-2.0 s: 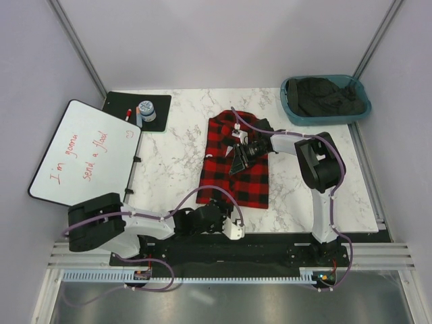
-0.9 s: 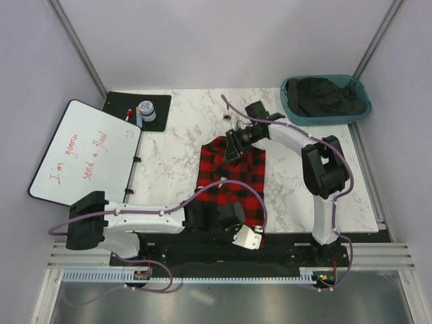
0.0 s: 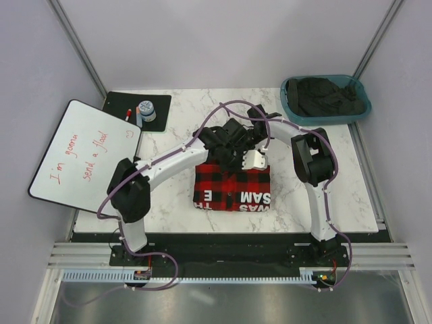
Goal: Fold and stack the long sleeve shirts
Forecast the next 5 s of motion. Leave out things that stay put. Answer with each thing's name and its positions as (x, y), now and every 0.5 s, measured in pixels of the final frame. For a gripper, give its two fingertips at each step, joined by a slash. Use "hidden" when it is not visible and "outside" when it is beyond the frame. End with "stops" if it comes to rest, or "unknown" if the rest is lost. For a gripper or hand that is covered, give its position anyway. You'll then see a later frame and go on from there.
red and black plaid shirt: (232, 182) (232, 180) (232, 180) (232, 179) (233, 176) (234, 174) (234, 172) (233, 167) (229, 166) (227, 172) (223, 180)
robot's left gripper: (237, 171)/(237, 171) (237, 158)/(237, 158) (237, 157)/(237, 157) (238, 154)/(238, 154) (240, 149)/(239, 152) (214, 120)/(219, 134) (222, 149)/(227, 150) (205, 168)/(210, 165) (188, 167)/(194, 165) (187, 170)/(193, 166) (192, 186)/(198, 182)
robot's right gripper: (233, 162)/(234, 161) (233, 164)/(234, 163) (233, 162)/(234, 161) (233, 161)/(233, 160) (232, 159)/(234, 158) (246, 119)/(255, 111) (245, 155)/(250, 154) (231, 141)/(235, 139) (224, 147)/(229, 141) (250, 161)/(253, 159) (241, 188)/(244, 187)

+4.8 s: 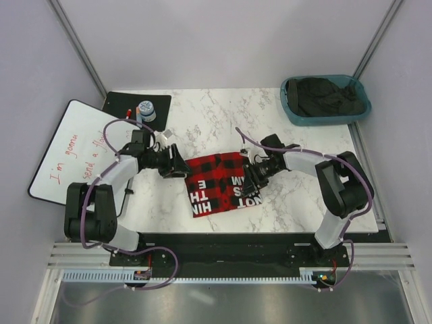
red and black plaid shirt: (222, 184) (225, 172) (225, 172) (225, 172) (225, 172) (226, 167) (219, 165) (229, 172) (234, 175) (236, 175) (239, 172)
robot's left gripper: (185, 175)/(192, 172) (201, 160)/(206, 159) (199, 152)/(205, 153) (198, 155)/(204, 155) (197, 155)/(203, 155) (194, 160)/(199, 161) (181, 141)/(187, 140) (197, 175)/(199, 174) (191, 182)/(201, 178) (207, 178)/(212, 173) (219, 176)/(220, 175)
robot's right gripper: (242, 195)/(245, 193) (257, 174)/(261, 174) (267, 174)/(269, 175) (263, 169)/(265, 170) (261, 168)/(261, 168) (257, 149)/(257, 149) (226, 116)/(229, 114) (239, 140)/(242, 138) (243, 167)/(245, 166) (244, 170)/(246, 168) (243, 162)/(247, 159)

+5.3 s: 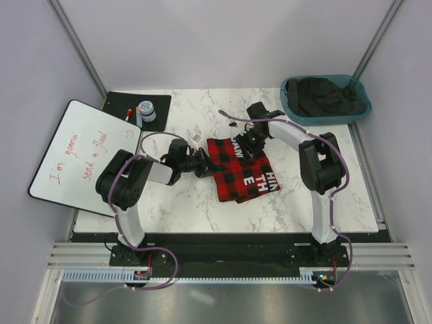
red and black plaid shirt: (242, 169) (235, 156) (228, 149) (224, 150) (232, 172) (232, 171) (229, 167) (229, 167) (229, 167) (226, 164) (219, 158)
robot's left gripper: (223, 171)/(223, 171) (222, 161)/(222, 161) (206, 91)/(206, 91) (222, 173)/(222, 173) (239, 185)/(241, 204) (201, 155)/(210, 165) (226, 170)/(230, 177) (241, 174)/(244, 180) (243, 175)/(243, 175) (253, 180)/(253, 180) (247, 161)/(253, 172)
robot's right gripper: (245, 160)/(249, 157) (253, 155)/(260, 150) (274, 145)/(282, 142) (284, 160)/(291, 159) (281, 172)/(288, 172) (261, 180)/(266, 180) (262, 147)/(269, 146) (259, 175)/(264, 179) (254, 176)/(255, 177) (255, 177)/(255, 177) (254, 171)/(254, 171)

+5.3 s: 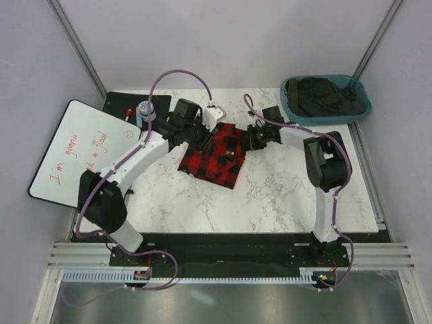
red and black plaid shirt: (215, 154) (214, 155) (221, 171) (220, 169) (219, 158) (219, 158) (220, 135) (227, 129) (226, 127) (226, 126) (222, 113)
robot's left gripper: (208, 143)/(212, 148) (214, 182)/(215, 183) (241, 154)/(247, 161) (185, 146)/(202, 152) (193, 163)/(208, 168) (195, 161)/(198, 161) (202, 138)/(206, 138) (198, 121)/(206, 122) (215, 172)/(219, 174) (203, 152)/(207, 153) (201, 134)/(206, 135)
robot's right gripper: (243, 150)/(243, 150) (262, 135)/(268, 133) (274, 169)/(279, 169) (255, 173)/(257, 172) (247, 132)/(251, 131) (244, 160)/(247, 159) (242, 144)/(246, 143) (255, 128)/(261, 127) (249, 157)/(254, 156) (241, 149)/(246, 148) (235, 134)/(241, 133)

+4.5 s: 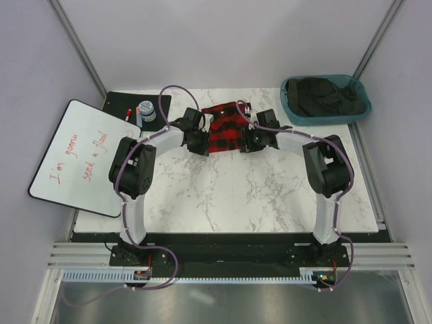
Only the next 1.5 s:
red and black plaid shirt: (226, 127) (222, 114) (222, 107) (223, 107)
robot's left gripper: (204, 154)/(208, 155) (201, 135)/(206, 136) (202, 127)/(207, 128) (190, 115)/(207, 118)
robot's right gripper: (242, 151)/(247, 150) (236, 135)/(241, 134) (234, 128)/(241, 127) (237, 124)/(254, 118)

